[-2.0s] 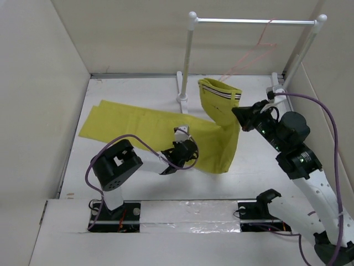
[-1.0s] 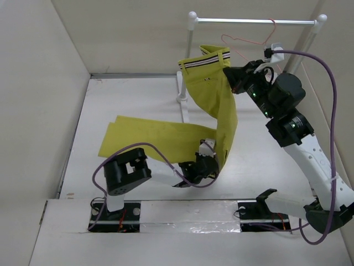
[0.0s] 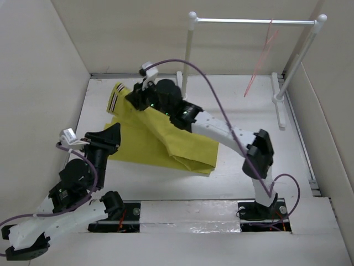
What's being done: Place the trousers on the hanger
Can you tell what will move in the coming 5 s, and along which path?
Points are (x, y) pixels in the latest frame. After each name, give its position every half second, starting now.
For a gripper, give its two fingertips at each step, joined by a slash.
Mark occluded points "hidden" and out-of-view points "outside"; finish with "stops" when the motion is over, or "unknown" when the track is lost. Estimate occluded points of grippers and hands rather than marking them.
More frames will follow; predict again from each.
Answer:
robot's left gripper: (116, 125)/(119, 123) (115, 124)/(119, 120) (148, 127)/(153, 124) (125, 129)/(129, 125) (164, 129)/(169, 127) (161, 130)/(166, 128) (157, 129)/(162, 127) (160, 128)/(165, 126) (164, 129)/(169, 128) (180, 134)/(182, 134) (179, 131)/(180, 131)
robot's right gripper: (124, 98)/(128, 96) (145, 124)/(145, 124) (197, 158)/(197, 158) (208, 161)/(208, 161) (208, 130)/(214, 128) (207, 128)/(213, 126) (212, 125)/(212, 125) (208, 129)/(211, 129) (214, 125)/(214, 125) (204, 154)/(204, 154) (208, 128)/(208, 128)

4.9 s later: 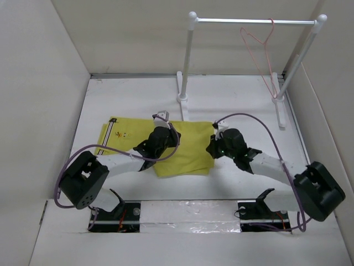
pink wire hanger: (261, 55) (261, 54) (262, 54) (261, 54) (261, 53) (261, 54) (263, 54) (267, 54) (264, 59) (246, 97) (234, 123)
robot's left gripper: (178, 134)/(180, 134) (181, 129)/(183, 129) (182, 130)/(186, 131) (182, 130)/(187, 131) (183, 131)/(187, 132) (183, 132)/(187, 132) (183, 133)/(187, 134) (185, 135)/(189, 136) (186, 130)/(194, 133) (210, 110)/(220, 113) (222, 110)/(232, 113)
robot's right gripper: (205, 149)/(205, 149) (263, 60)/(266, 60) (276, 52)/(292, 50) (270, 63)/(281, 60) (264, 66)/(270, 65) (268, 63)/(280, 59) (269, 67)/(273, 66) (267, 64)/(267, 64) (263, 72)/(263, 72) (240, 115)/(240, 115) (234, 132)/(234, 132)

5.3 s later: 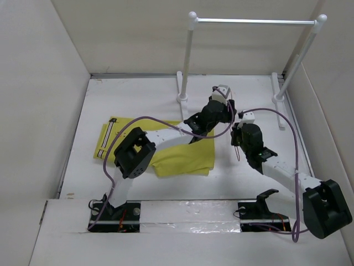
yellow trousers: (158, 145) (158, 145) (158, 145) (158, 145) (158, 145) (159, 146) (170, 145) (188, 143) (192, 143) stops
pink wire hanger: (234, 125) (232, 127) (220, 135) (217, 141) (211, 145) (210, 145) (204, 146) (193, 147) (189, 147) (188, 145) (189, 138)
robot's left gripper: (225, 108)/(236, 111) (230, 110)/(232, 110) (220, 120)/(222, 120) (213, 128)/(215, 128) (208, 130)/(210, 130) (205, 130)/(206, 130) (199, 130)/(201, 130) (186, 132)/(188, 132) (185, 131)/(186, 131) (186, 128)/(188, 128) (187, 121)/(189, 121)
robot's right gripper: (231, 132)/(231, 132) (230, 135)/(230, 135) (222, 140)/(235, 137) (218, 146)/(219, 146) (205, 151)/(214, 147) (207, 150)/(207, 150) (219, 141)/(219, 141) (240, 137)/(240, 137) (241, 138)/(241, 138) (239, 138)/(243, 138) (213, 133)/(213, 133)

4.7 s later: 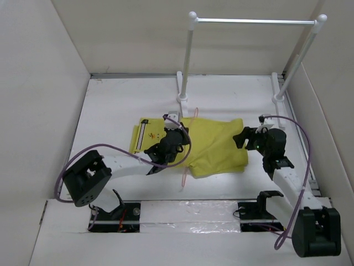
yellow trousers: (192, 144) (193, 141) (194, 138) (195, 137) (193, 142) (193, 146) (197, 138) (224, 111) (243, 92) (225, 83) (233, 87)
pink wire hanger: (188, 143) (190, 135) (192, 127) (194, 121) (194, 125) (196, 127) (204, 116) (230, 86) (250, 64) (243, 60) (247, 59)
robot's left gripper: (186, 128)/(188, 128) (188, 119)/(190, 119) (190, 113)/(192, 113) (190, 108)/(193, 108) (194, 103)/(201, 103) (175, 105)/(187, 106) (178, 143)/(186, 146) (182, 135)/(190, 138) (183, 134)/(191, 137) (185, 137)/(193, 139) (185, 137)/(193, 139)
robot's right gripper: (232, 136)/(244, 135) (198, 142)/(204, 136) (183, 149)/(186, 148) (182, 145)/(182, 145) (184, 141)/(184, 141) (188, 145)/(188, 145) (196, 136)/(196, 136) (222, 95)/(222, 95) (235, 66)/(235, 66) (232, 65)/(232, 65) (237, 65)/(237, 67)

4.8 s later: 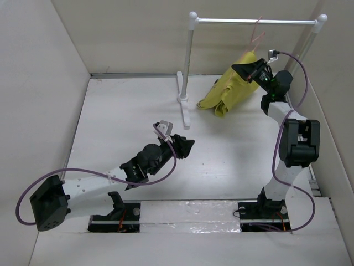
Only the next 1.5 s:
pink wire hanger: (246, 58) (249, 61) (251, 63) (251, 63)
robot's left gripper: (186, 137)/(194, 140) (185, 130)/(193, 133) (182, 124)/(193, 127) (184, 120)/(197, 123)
robot's right gripper: (233, 65)/(233, 65) (241, 66)/(243, 68) (250, 74)/(259, 77) (253, 90)/(266, 90)

